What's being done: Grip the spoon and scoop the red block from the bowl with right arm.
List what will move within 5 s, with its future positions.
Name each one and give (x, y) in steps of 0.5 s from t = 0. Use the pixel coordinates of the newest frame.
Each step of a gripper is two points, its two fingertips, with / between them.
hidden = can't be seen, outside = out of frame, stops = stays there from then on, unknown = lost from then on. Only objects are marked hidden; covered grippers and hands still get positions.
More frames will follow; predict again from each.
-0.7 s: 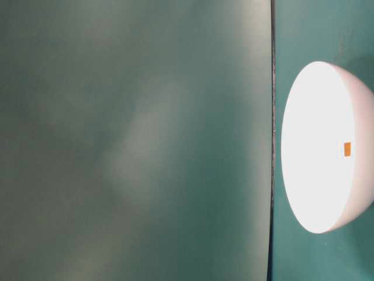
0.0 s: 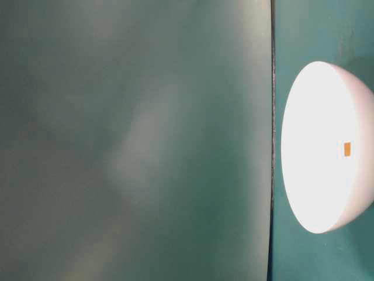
red plastic spoon: hidden hidden hidden hidden hidden hidden hidden (222, 79) (212, 108) (274, 92) (307, 86)
robot's right gripper: outside outside outside outside outside outside outside outside/(208, 9) (168, 65)/(184, 68) (229, 63)/(230, 64) (262, 64)/(258, 67)

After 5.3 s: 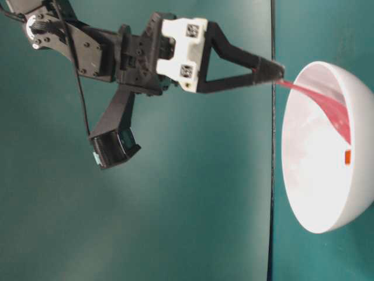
red plastic spoon: (318, 98) (324, 124) (327, 129) (320, 142) (327, 111) (325, 121) (323, 131) (321, 135) (317, 128) (278, 98) (173, 97)
small red block: (350, 157) hidden (351, 194) (334, 195) (342, 161) (340, 175) (339, 189) (337, 191) (333, 176) (285, 147) (169, 144)
robot's right gripper: (281, 77)/(274, 78) (289, 99)/(281, 100) (297, 102)/(286, 104) (290, 119)/(279, 119) (295, 84)/(285, 84) (288, 74)/(279, 74) (291, 100)/(282, 96) (284, 126)/(276, 120) (292, 104)/(283, 100) (262, 62)/(257, 64) (146, 45)/(157, 53)

